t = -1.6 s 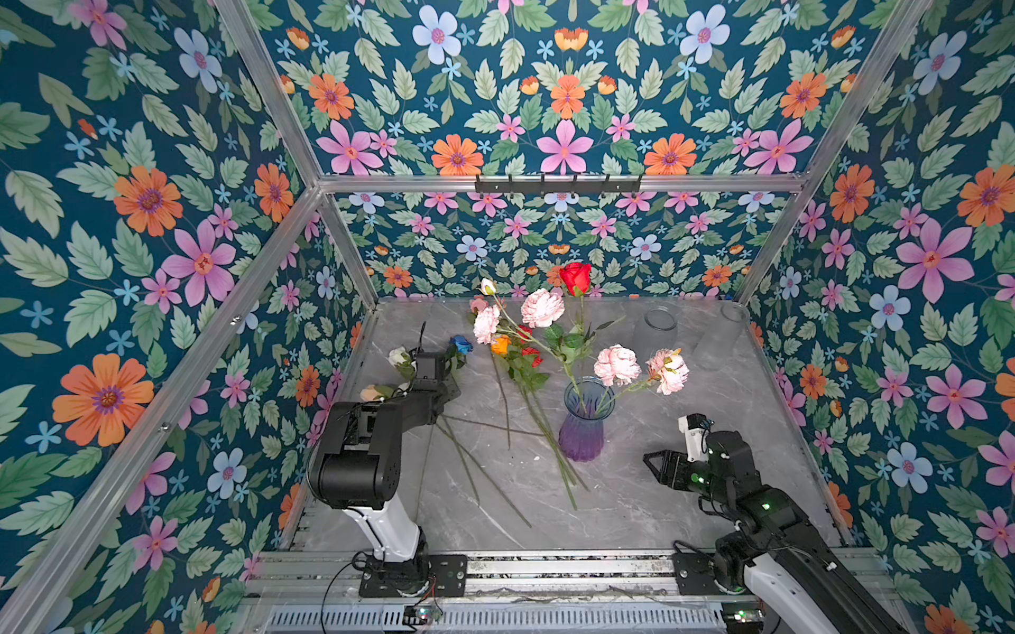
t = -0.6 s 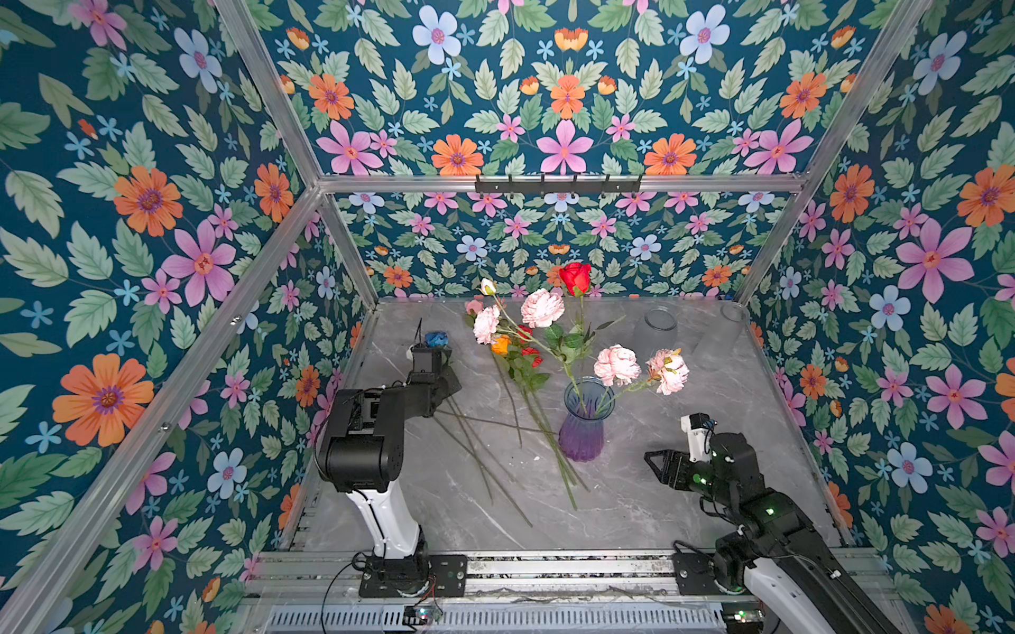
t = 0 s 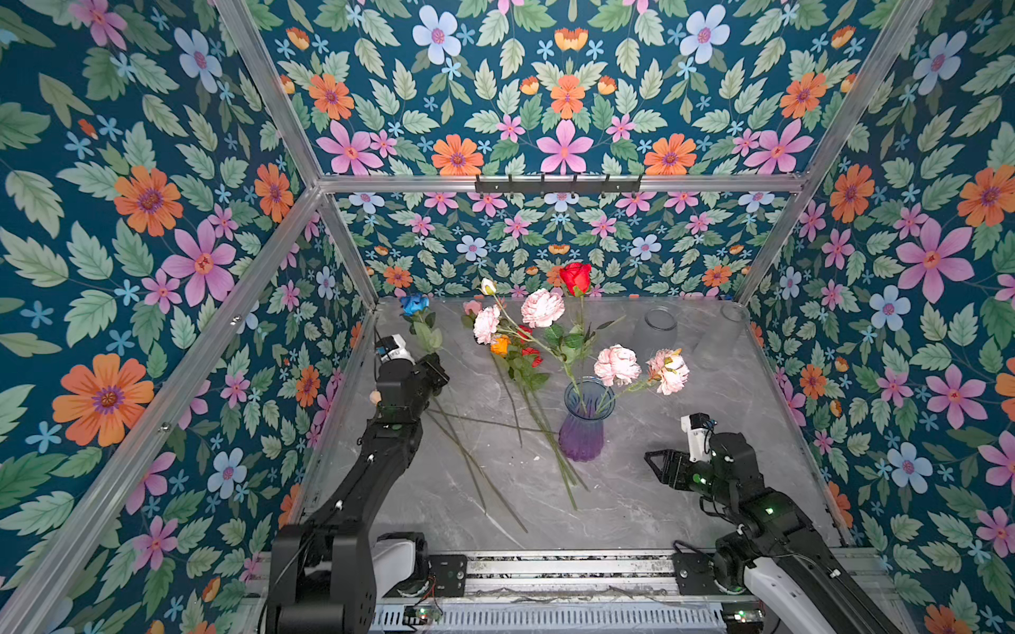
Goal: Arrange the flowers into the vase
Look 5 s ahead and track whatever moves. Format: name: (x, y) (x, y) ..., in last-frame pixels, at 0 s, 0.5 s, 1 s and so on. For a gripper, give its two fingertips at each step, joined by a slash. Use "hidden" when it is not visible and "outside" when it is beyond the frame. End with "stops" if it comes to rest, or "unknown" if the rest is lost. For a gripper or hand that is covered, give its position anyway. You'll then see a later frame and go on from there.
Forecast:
blue rose: (438, 365) (502, 312) (566, 279) (612, 271) (610, 272) (607, 277) (604, 309) (599, 326) (607, 319) stops
robot's left gripper: (437, 357)/(437, 356) (496, 314)/(496, 314) (584, 291)/(585, 292) (609, 281)/(610, 281) (602, 278)/(603, 279) (605, 288)/(606, 288) (610, 302)/(611, 303) (592, 289)/(620, 313) (551, 314)/(578, 330) (553, 371)/(571, 378) (566, 379)/(579, 384)

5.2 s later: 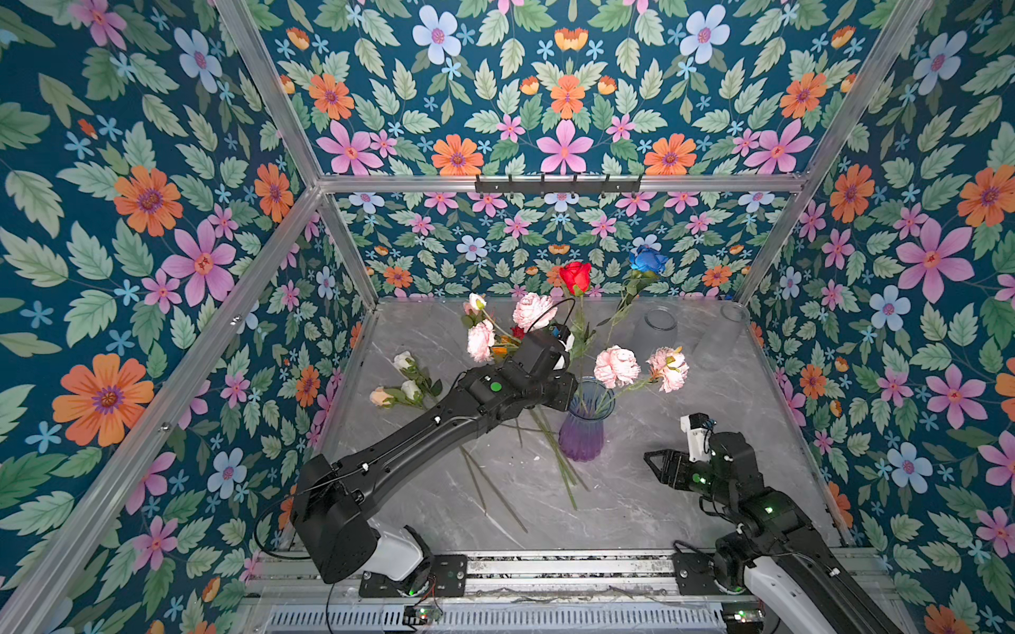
blue rose: (615, 320) (615, 320) (615, 320) (614, 320) (614, 317) (577, 315) (595, 312) (590, 311) (590, 311) (600, 307) (588, 280)
purple glass vase: (585, 422) (585, 422) (585, 422) (585, 422) (585, 422) (585, 417) (585, 417) (585, 417) (585, 417) (591, 410) (580, 377)
large red rose: (577, 333) (576, 333) (576, 333) (577, 333) (573, 333) (560, 341) (565, 338) (560, 339) (560, 339) (568, 334) (558, 309)
peach-pink peony spray: (633, 379) (633, 379) (633, 379) (633, 379) (611, 358) (601, 349) (611, 352) (611, 350) (611, 350) (617, 342) (607, 314)
robot's left gripper: (565, 384)/(578, 388) (564, 390)/(586, 395) (567, 372)/(594, 379) (560, 416)/(575, 424) (548, 446)/(555, 454) (548, 440)/(556, 448) (554, 433)/(563, 440) (549, 426)/(558, 435) (522, 421)/(533, 428) (478, 425)/(493, 433) (466, 435)/(481, 445)
robot's right gripper: (645, 456)/(663, 460) (645, 456)/(663, 459) (644, 454)/(661, 458) (628, 422)/(638, 432) (613, 370)/(615, 373) (605, 356)/(617, 365) (626, 409)/(640, 420) (611, 404)/(623, 416) (606, 405)/(615, 413) (611, 400)/(613, 402) (612, 348)/(614, 350)

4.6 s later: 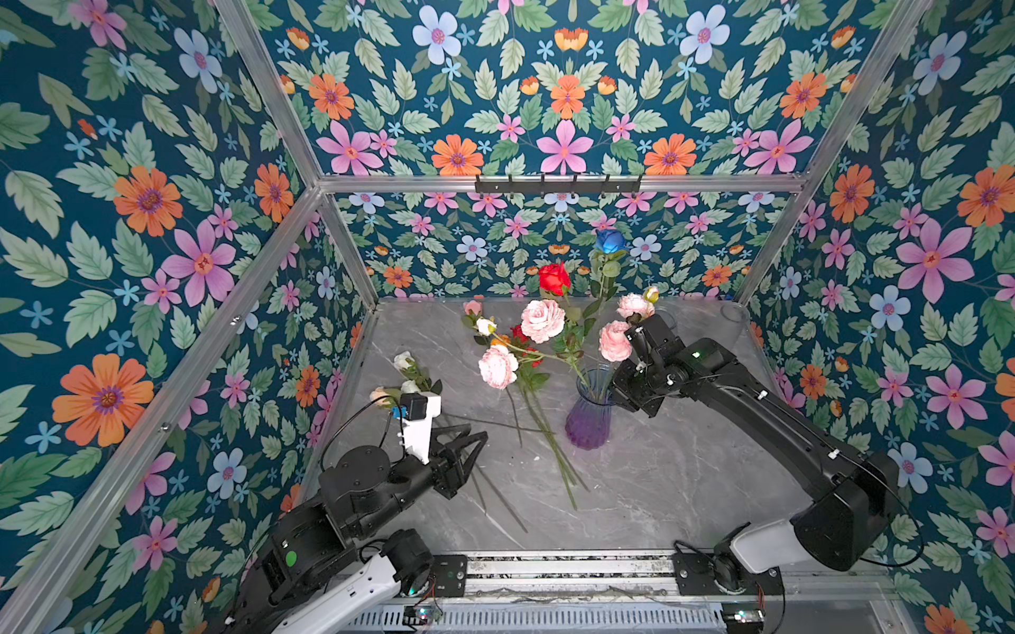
blue rose: (601, 306) (587, 276) (572, 246) (556, 249) (556, 249) (565, 243) (562, 244) (547, 244) stops
purple glass vase: (592, 409) (578, 373) (565, 336) (529, 330) stops
large red rose: (569, 333) (556, 306) (543, 279) (508, 284) (505, 296) (517, 297) (516, 298) (508, 276) (503, 271) stops
light pink peony spray: (534, 353) (525, 327) (516, 301) (493, 310) (506, 332) (522, 335) (521, 333) (486, 305) stops
peach-pink peony spray: (619, 341) (605, 310) (591, 279) (556, 277) (553, 278) (564, 273) (561, 274) (552, 270) stops
small pink rose: (493, 355) (493, 355) (493, 355) (467, 369) (438, 386) stops
orange rose: (531, 396) (531, 396) (531, 396) (515, 407) (498, 420) stops
small red flower spray: (538, 393) (538, 393) (538, 393) (522, 403) (505, 415) stops
robot's left gripper: (475, 429)/(491, 437) (464, 435)/(480, 445) (463, 437)/(479, 446) (464, 435)/(480, 444) (464, 435)/(480, 444) (464, 433)/(481, 442) (465, 432)/(482, 441) (465, 432)/(482, 441) (460, 428)/(480, 437) (446, 415)/(469, 419) (483, 418)/(514, 419)
robot's right gripper: (614, 397)/(616, 399) (609, 342)/(610, 343) (587, 311)/(589, 313) (543, 316)/(545, 318) (546, 320)/(548, 322) (562, 316)/(563, 317) (555, 318)/(558, 320) (548, 307)/(556, 314) (568, 294)/(582, 305) (653, 366)/(668, 379) (644, 433)/(659, 442)

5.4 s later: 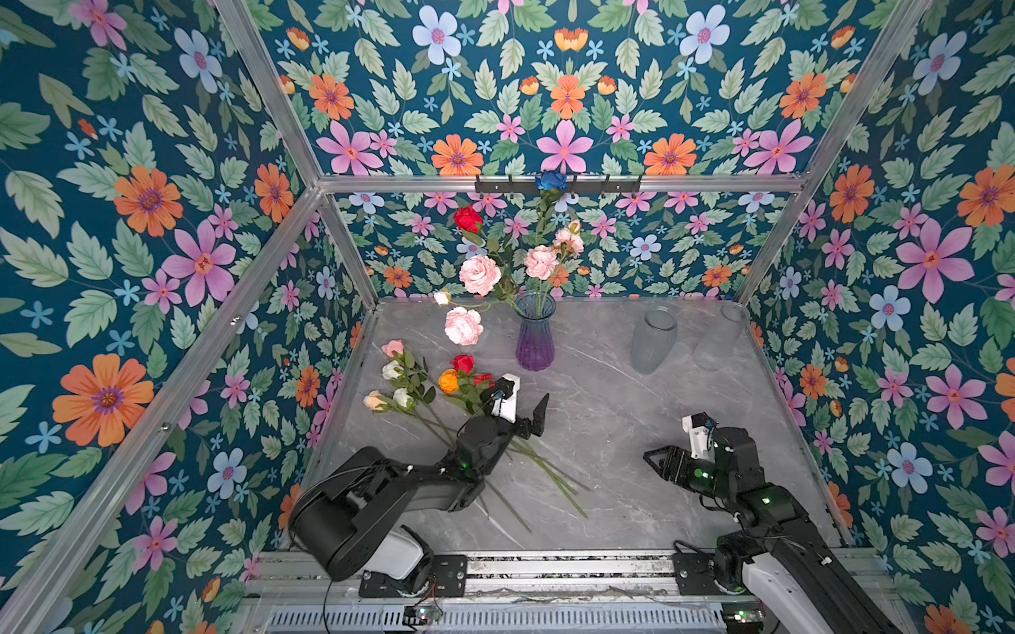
blue rose: (542, 244) (542, 244) (544, 242) (545, 241) (541, 242) (538, 242) (534, 242) (528, 241) (520, 241) (506, 238) (507, 238)
purple glass vase: (534, 331) (534, 331) (537, 328) (538, 325) (530, 324) (523, 324) (516, 323) (511, 323) (501, 320) stops
large red rose: (501, 271) (501, 271) (507, 266) (511, 261) (503, 261) (495, 260) (487, 259) (481, 258) (469, 257) (455, 262) (458, 262)
light pink peony spray: (484, 301) (484, 301) (483, 296) (481, 291) (473, 290) (465, 289) (458, 288) (452, 288) (442, 287) (430, 290) (431, 290)
peach-pink peony spray: (547, 269) (547, 269) (553, 269) (557, 268) (548, 267) (540, 265) (532, 264) (525, 263) (512, 260) (498, 260) (501, 260)
robot's left gripper: (509, 380)/(546, 395) (507, 335)/(544, 345) (519, 317)/(554, 328) (526, 309)/(555, 318) (527, 303)/(554, 311) (521, 306)/(544, 312) (497, 304)/(521, 308) (496, 304)/(519, 308) (484, 302)/(508, 306) (477, 304)/(501, 306) (478, 307)/(510, 311)

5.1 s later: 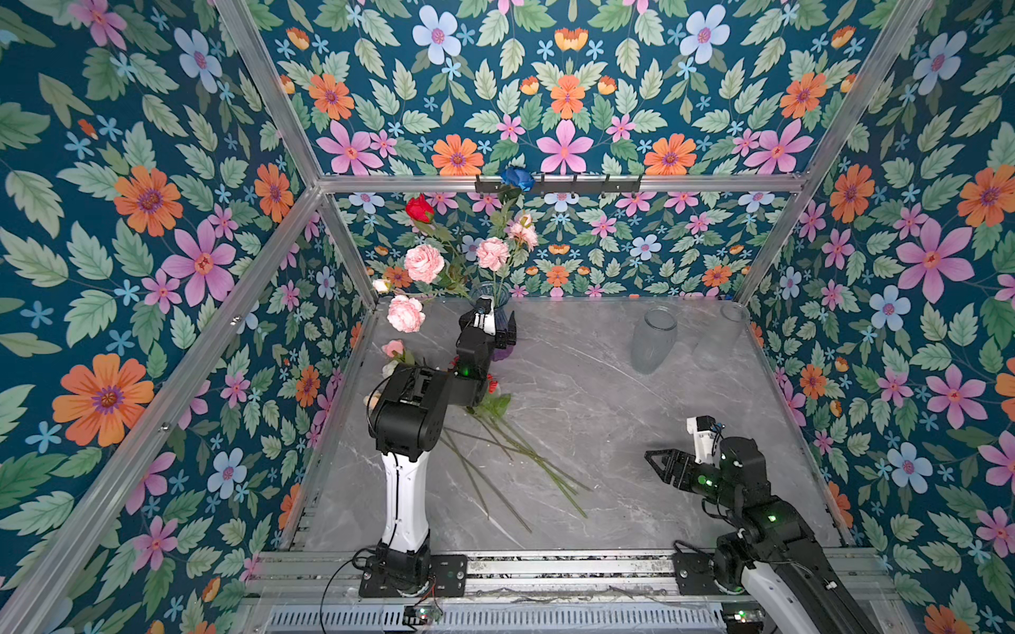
light pink peony spray: (431, 290) (439, 276) stops
peach-pink peony spray: (501, 260) (522, 274) stops
grey glass vase: (653, 339) (653, 339) (653, 339) (653, 339) (653, 339) (652, 339) (630, 372) (607, 423) stops
robot's left gripper: (477, 307)/(512, 312) (473, 319)/(509, 323) (474, 317)/(510, 321) (485, 343)/(523, 348) (475, 373)/(510, 390) (459, 414)/(492, 430) (453, 412)/(487, 426) (453, 411)/(486, 424) (459, 408)/(493, 412) (437, 433)/(463, 418) (429, 421)/(444, 410)
robot's right gripper: (646, 455)/(662, 460) (646, 454)/(662, 459) (647, 454)/(663, 459) (663, 360)/(685, 371) (667, 311)/(690, 317) (671, 321)/(680, 323) (656, 358)/(658, 358) (628, 401)/(630, 400) (622, 392)/(647, 384) (666, 448)/(685, 456) (649, 468)/(664, 477)

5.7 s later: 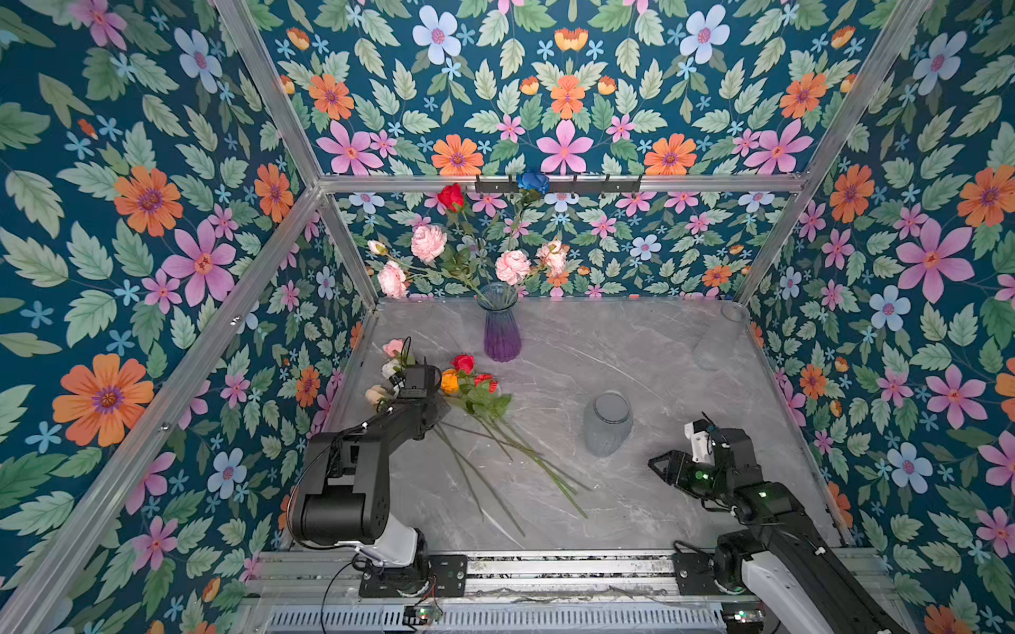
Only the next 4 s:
white rose: (430, 415) (402, 380) (362, 264) (548, 239) (592, 254) (617, 285) (645, 324) (671, 345) (678, 348)
robot's left gripper: (431, 413)/(432, 412) (415, 379)/(416, 379) (390, 301)/(391, 301) (578, 288)/(578, 289) (604, 293)/(605, 294) (601, 321)/(602, 322) (593, 339)/(619, 364) (484, 377)/(508, 375) (435, 410)/(449, 400)

